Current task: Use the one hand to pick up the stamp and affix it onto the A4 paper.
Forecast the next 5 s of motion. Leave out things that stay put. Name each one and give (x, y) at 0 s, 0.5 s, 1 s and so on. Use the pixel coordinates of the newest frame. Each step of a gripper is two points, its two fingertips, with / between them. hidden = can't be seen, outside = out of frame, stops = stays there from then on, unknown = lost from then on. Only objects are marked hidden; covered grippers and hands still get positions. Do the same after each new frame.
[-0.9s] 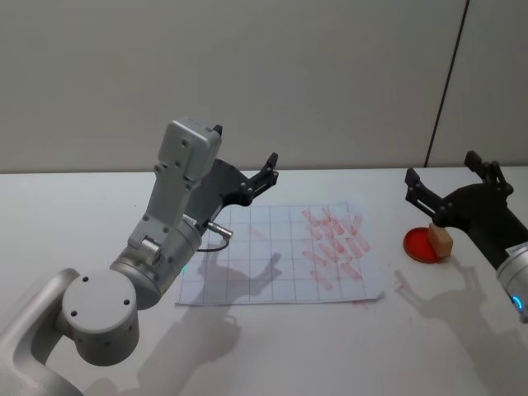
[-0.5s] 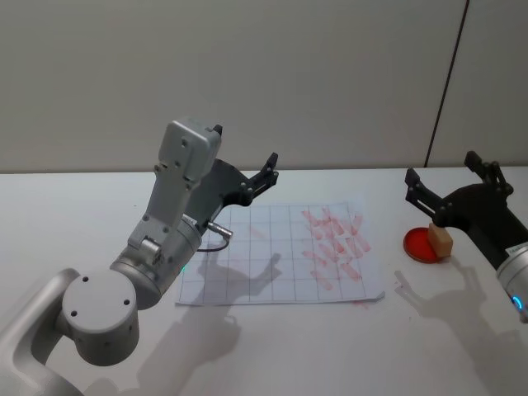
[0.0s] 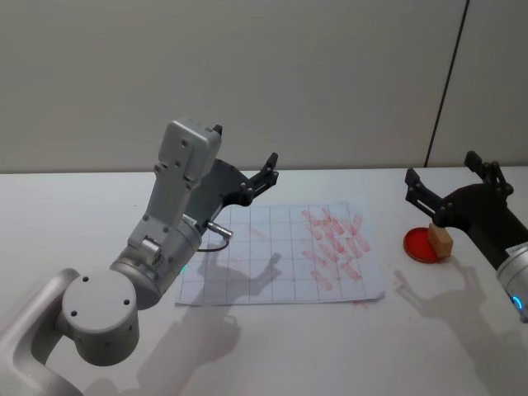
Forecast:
wooden stamp: (440, 240) (440, 240) (440, 240) (440, 240) (440, 240) (440, 240) (441, 239) (434, 230) (405, 221) (370, 224) (346, 227)
right gripper: (411, 171)/(470, 153) (418, 176)/(480, 163) (431, 199)/(490, 191) (434, 220)/(491, 214) (423, 236)/(477, 228) (428, 235)/(464, 230) (433, 234)/(452, 231) (424, 226)/(442, 222) (396, 217)/(413, 212) (361, 219)/(378, 215) (338, 223)/(354, 218)

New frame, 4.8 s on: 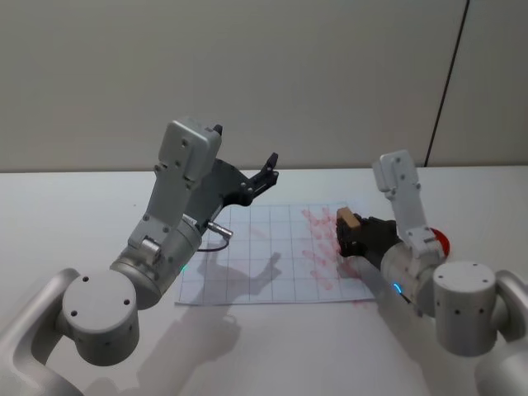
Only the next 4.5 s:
wooden stamp: (348, 225) (342, 229) (337, 232) (337, 226) (345, 211) (374, 217) (404, 223) (422, 228) (424, 231) (426, 235)
right gripper: (340, 221)/(356, 216) (334, 226)/(351, 221) (330, 230)/(346, 225) (330, 224)/(347, 219) (337, 208)/(354, 204) (366, 215)/(384, 211) (395, 221)/(413, 218) (415, 220)/(439, 216) (421, 205)/(459, 200) (427, 191)/(479, 184)

